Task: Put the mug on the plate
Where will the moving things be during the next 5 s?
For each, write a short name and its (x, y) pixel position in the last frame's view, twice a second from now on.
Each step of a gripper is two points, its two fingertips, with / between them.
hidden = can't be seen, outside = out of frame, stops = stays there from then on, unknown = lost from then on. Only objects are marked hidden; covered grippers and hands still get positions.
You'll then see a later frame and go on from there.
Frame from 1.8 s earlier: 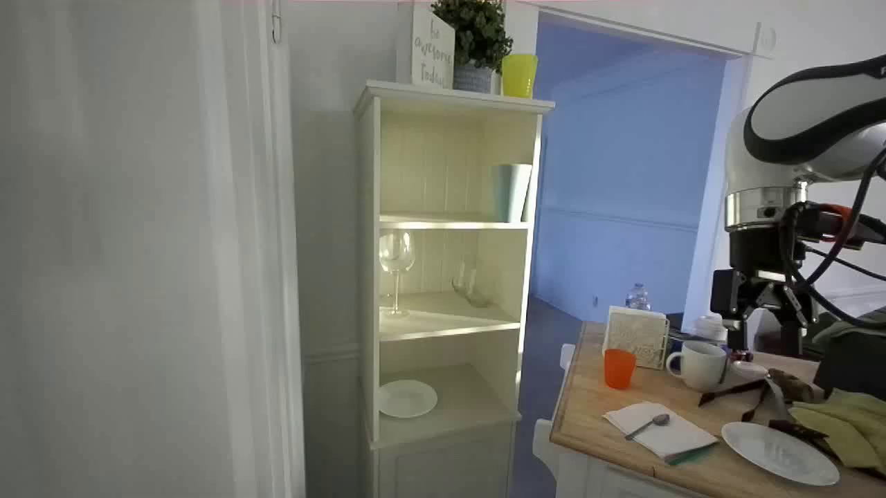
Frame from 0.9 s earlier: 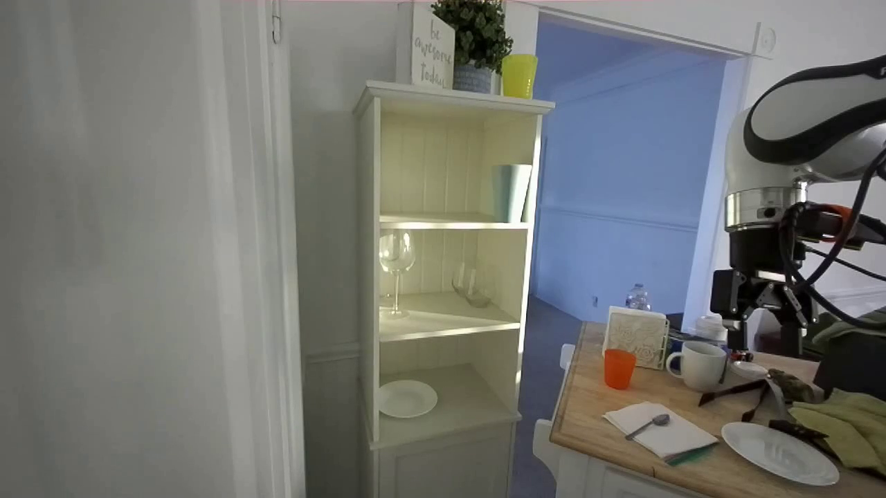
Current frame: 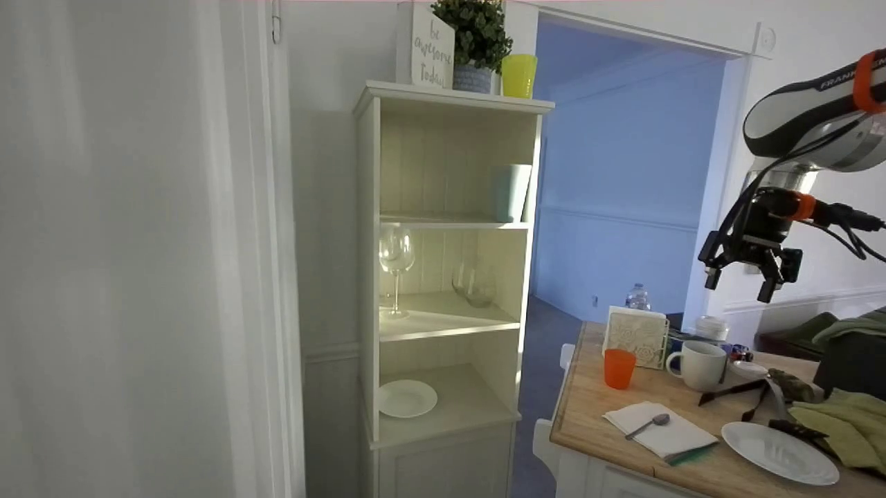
gripper: (763, 302)/(713, 290) (728, 300)/(684, 290) (730, 316)/(686, 306) (735, 332)/(694, 320) (734, 334)/(694, 320) (737, 340)/(697, 327) (746, 354)/(706, 340) (742, 360)/(703, 346) (732, 366)/(705, 356) (724, 365)/(717, 362) (720, 363)/(716, 362)

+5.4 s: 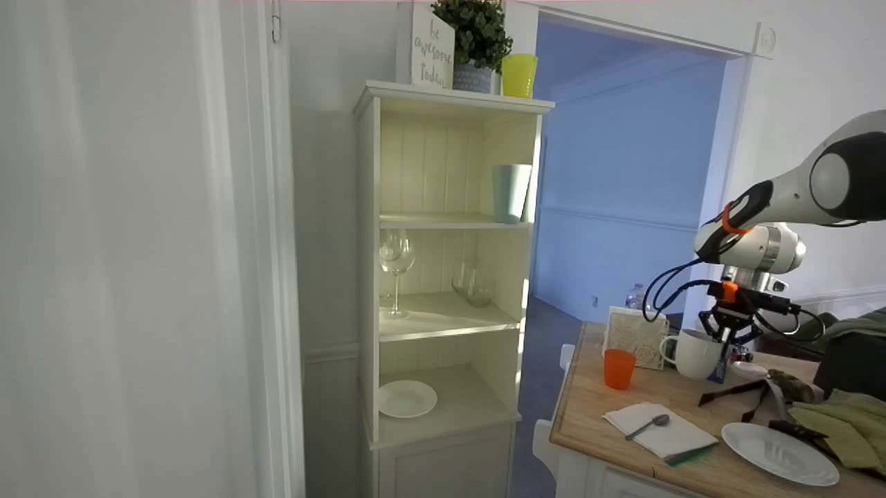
white mug: (694, 354) (706, 367) (730, 375) (752, 374) (752, 375) (764, 397) (774, 415) (776, 420) stops
gripper: (723, 355)/(719, 354) (733, 369)/(728, 368) (766, 381)/(760, 379) (790, 375)/(784, 373) (789, 377)/(783, 375) (801, 404)/(795, 402) (815, 418)/(808, 416) (815, 424)/(808, 422) (815, 430)/(809, 428) (818, 431)/(805, 427) (837, 432)/(790, 417)

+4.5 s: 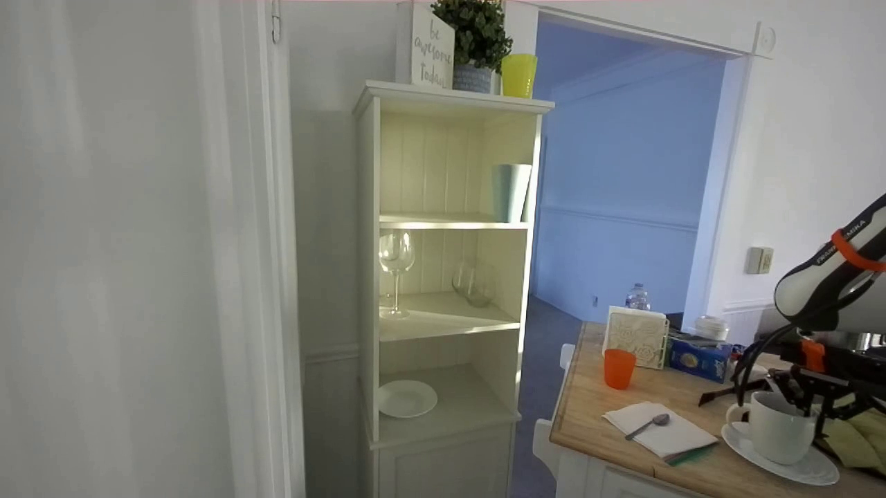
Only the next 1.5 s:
gripper: (817, 431)/(806, 427) (836, 432)/(791, 418) (855, 412)/(791, 398) (853, 380)/(796, 375)

